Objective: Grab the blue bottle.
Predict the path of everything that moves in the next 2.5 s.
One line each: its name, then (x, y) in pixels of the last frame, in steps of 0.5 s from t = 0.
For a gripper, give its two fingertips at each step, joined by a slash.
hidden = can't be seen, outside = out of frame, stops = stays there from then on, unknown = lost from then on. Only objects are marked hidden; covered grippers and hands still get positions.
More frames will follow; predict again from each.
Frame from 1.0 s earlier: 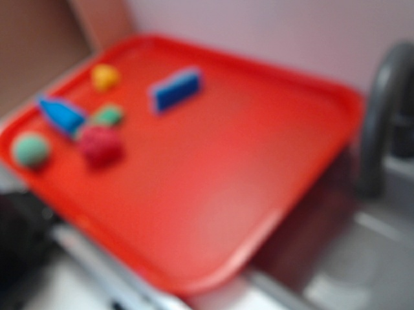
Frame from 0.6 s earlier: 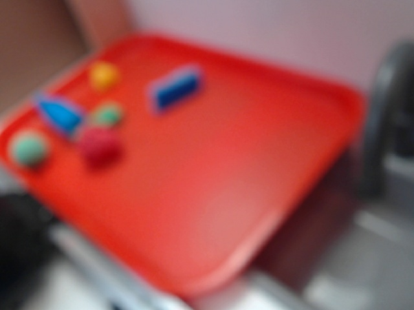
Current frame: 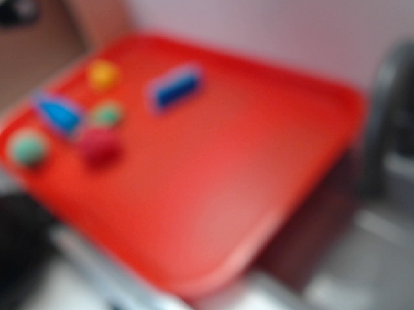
blue bottle: (62, 116) (62, 116) (62, 116) (63, 116) (66, 112) (66, 102)
black gripper with glowing fingertips: outside (13, 70)/(49, 55) (41, 99)/(72, 83) (49, 121)/(79, 107) (59, 121)/(83, 108) (54, 109)/(82, 99)

